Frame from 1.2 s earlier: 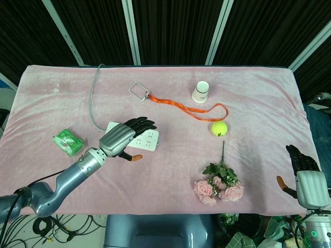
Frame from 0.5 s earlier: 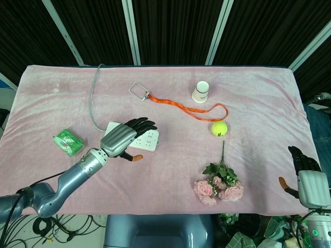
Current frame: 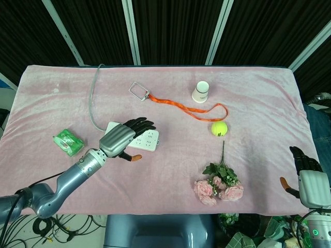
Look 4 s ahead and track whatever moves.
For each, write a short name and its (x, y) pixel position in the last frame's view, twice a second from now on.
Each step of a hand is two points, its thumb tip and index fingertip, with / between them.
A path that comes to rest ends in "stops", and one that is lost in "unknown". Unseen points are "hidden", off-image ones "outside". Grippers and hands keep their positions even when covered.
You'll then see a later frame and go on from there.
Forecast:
left robot hand: (141, 156)/(156, 128) (112, 137)/(123, 121) (94, 134)/(103, 121) (96, 137)/(106, 125) (101, 141)/(111, 129) (103, 143)/(113, 131) (104, 143)/(114, 132) (104, 144)/(114, 132) (105, 144)/(115, 124)

